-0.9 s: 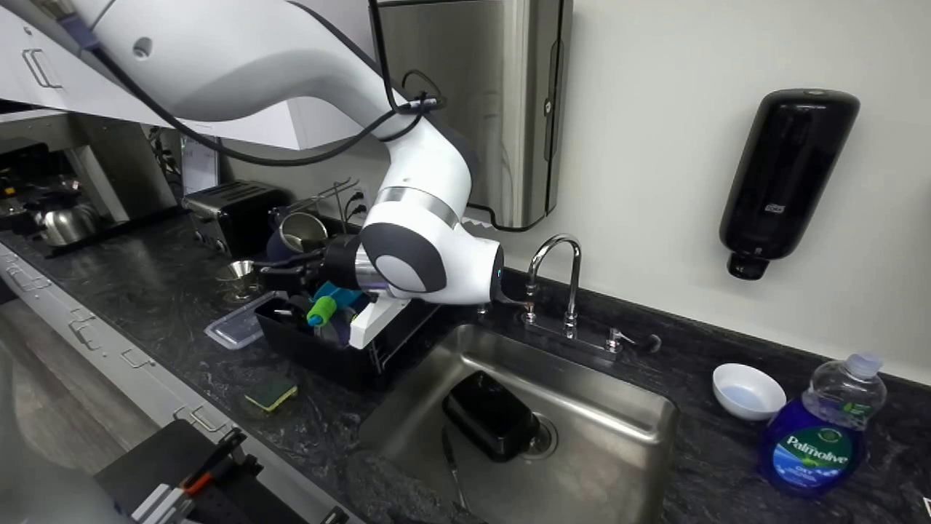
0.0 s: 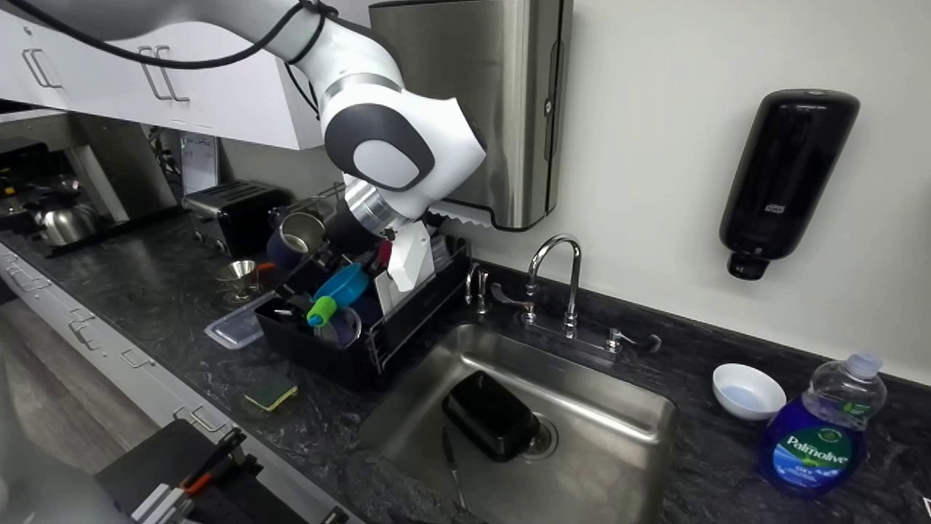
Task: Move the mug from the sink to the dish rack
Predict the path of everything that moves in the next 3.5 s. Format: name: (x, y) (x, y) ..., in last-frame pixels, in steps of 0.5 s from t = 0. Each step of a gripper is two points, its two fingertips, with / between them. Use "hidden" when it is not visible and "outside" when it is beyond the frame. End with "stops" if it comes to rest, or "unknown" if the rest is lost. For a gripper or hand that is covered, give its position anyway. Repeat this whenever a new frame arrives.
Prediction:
gripper: (311, 261)/(286, 294) (336, 281)/(323, 317) (410, 303)/(400, 345) (450, 312)/(430, 354) (512, 346)/(480, 387) (543, 341)/(504, 377) (489, 321)/(448, 351) (476, 325)/(431, 353)

